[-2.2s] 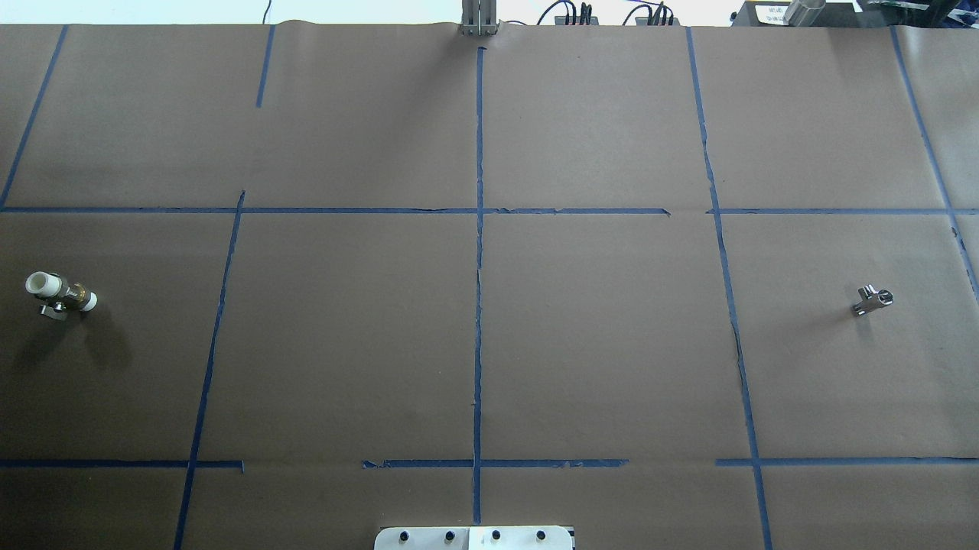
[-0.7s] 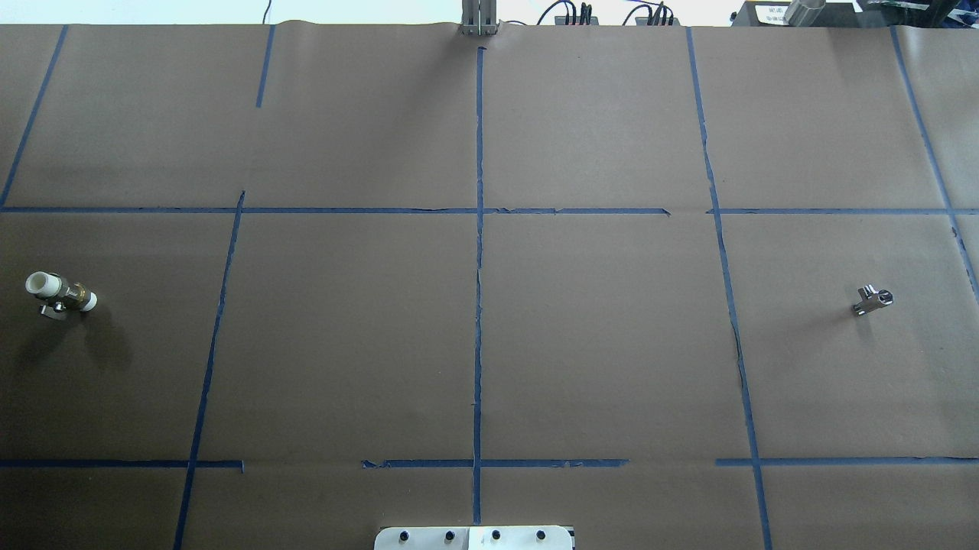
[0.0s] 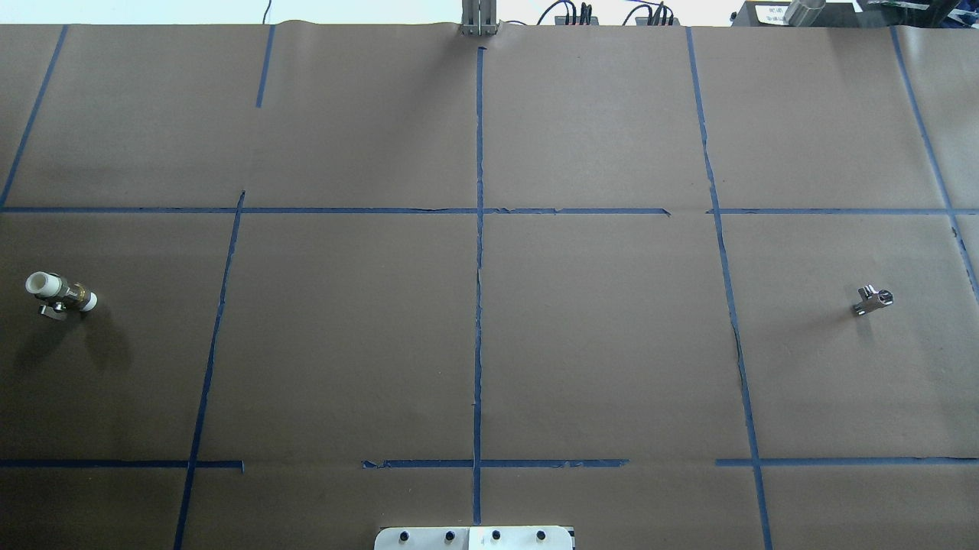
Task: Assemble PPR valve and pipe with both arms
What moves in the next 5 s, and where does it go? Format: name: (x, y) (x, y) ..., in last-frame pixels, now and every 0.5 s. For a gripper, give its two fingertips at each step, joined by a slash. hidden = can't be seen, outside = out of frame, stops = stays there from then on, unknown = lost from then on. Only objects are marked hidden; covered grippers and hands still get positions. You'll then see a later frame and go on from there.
white and brass PPR valve: (61, 295) (61, 295) (61, 295) (61, 295) (61, 295) (64, 295) (97, 289) (151, 278) (204, 267) (408, 275) (473, 279)
robot's left gripper: outside outside/(33, 269) outside/(48, 282) outside/(61, 284) (13, 276)/(71, 280) (39, 279)/(63, 280) (45, 275)/(68, 277) (87, 248)/(111, 248) (235, 258)/(259, 254) (395, 266)/(417, 258) (465, 270)/(486, 261)

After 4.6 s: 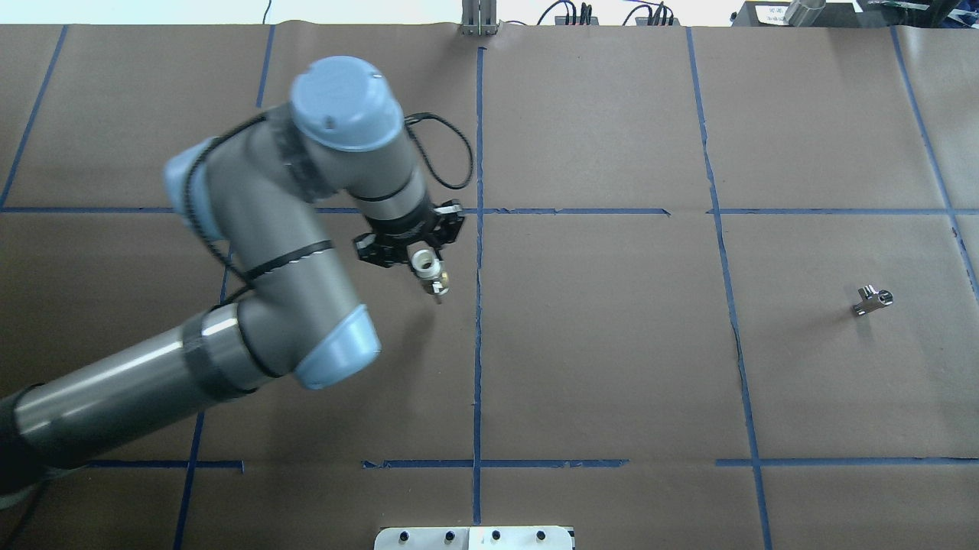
white and brass PPR valve: (430, 273) (480, 279) (479, 286) stops
robot's left gripper: (411, 265)/(434, 256) (465, 271)/(487, 262) (464, 275)/(485, 266) (467, 285)/(487, 276) (464, 288)/(487, 279) (452, 284)/(501, 267) (358, 272)/(422, 265) (168, 222)/(231, 236) outside outside outside
robot's right gripper: outside outside outside outside outside outside outside outside outside outside (924, 265)/(976, 255)

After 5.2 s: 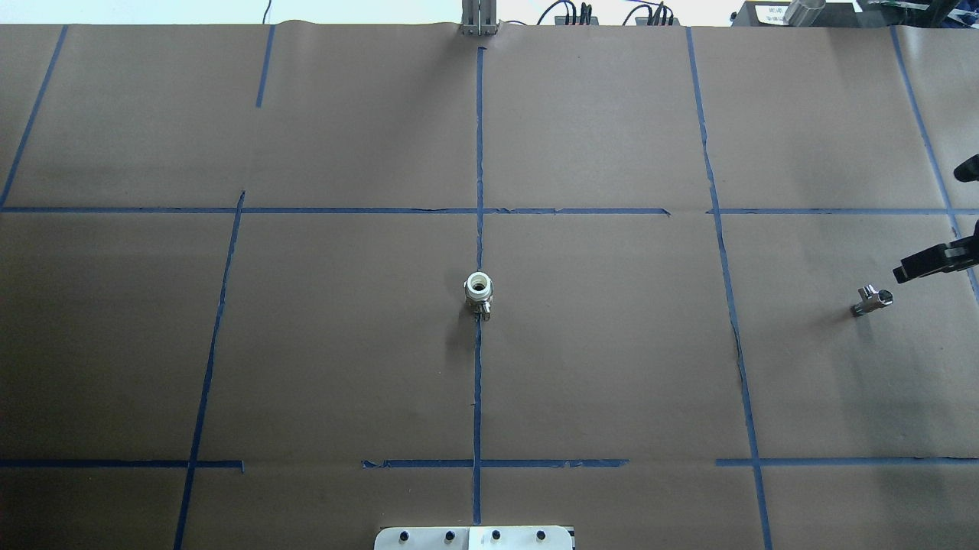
chrome tee pipe fitting: (873, 299) (873, 299) (873, 299) (872, 297) (860, 288) (802, 258) (681, 229) (558, 248) (489, 258) (477, 265) (477, 272)
robot's right gripper: (897, 278)/(950, 266) (870, 298)/(921, 283) (861, 312)/(909, 296) (860, 305)/(881, 298) (855, 297)/(870, 291) (799, 256)/(814, 250) (664, 230)/(682, 226) (535, 249)/(555, 244) (467, 257)/(488, 254) (465, 263)/(486, 261) (465, 271)/(486, 269)

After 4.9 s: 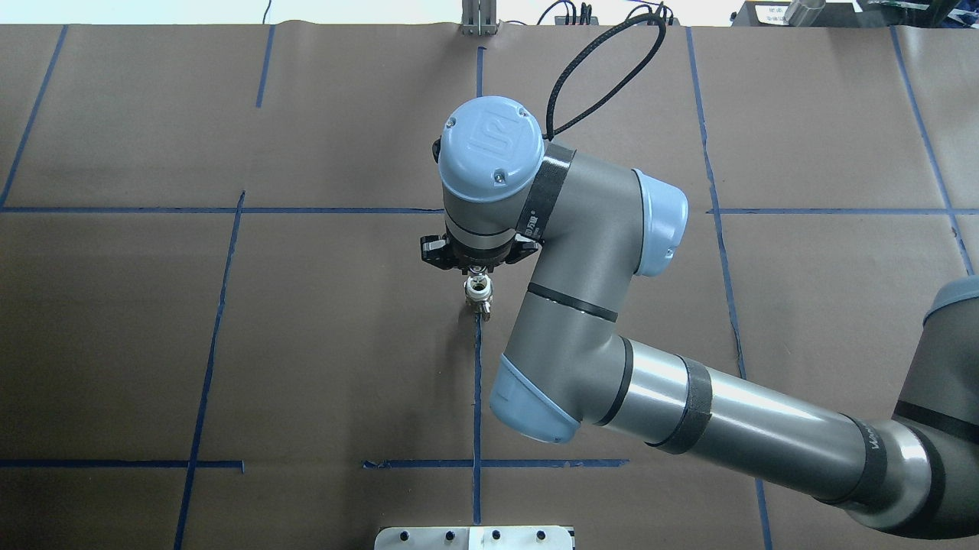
robot's right gripper: (466, 269)/(486, 267) (465, 279)/(486, 277) (468, 281)/(488, 279) (469, 282)/(489, 280) (470, 283)/(490, 281) (471, 284)/(491, 282) (456, 284)/(506, 279) (450, 275)/(513, 268) (509, 211)/(572, 204) (684, 163)/(738, 146) (909, 191)/(954, 165)

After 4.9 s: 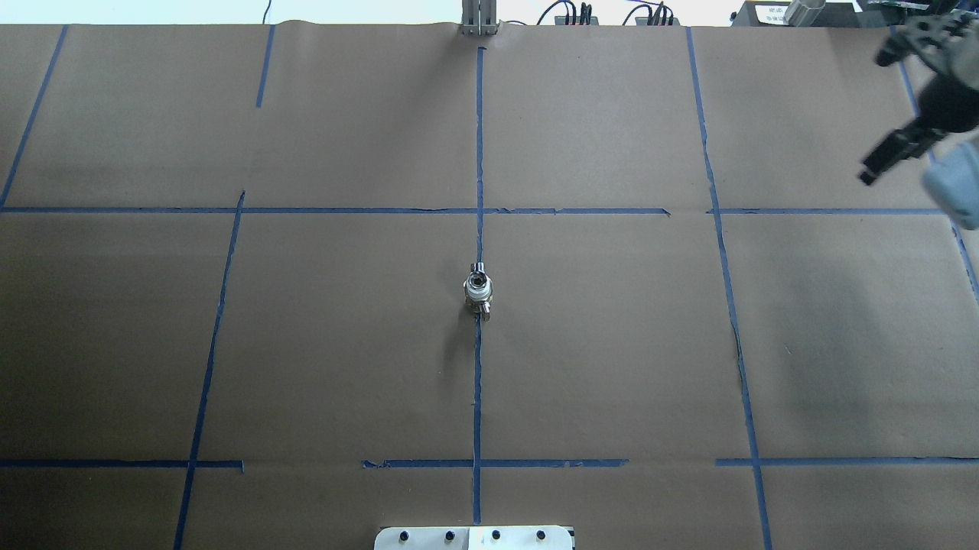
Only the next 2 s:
robot's right gripper: (865, 183)/(911, 158) outside outside outside outside

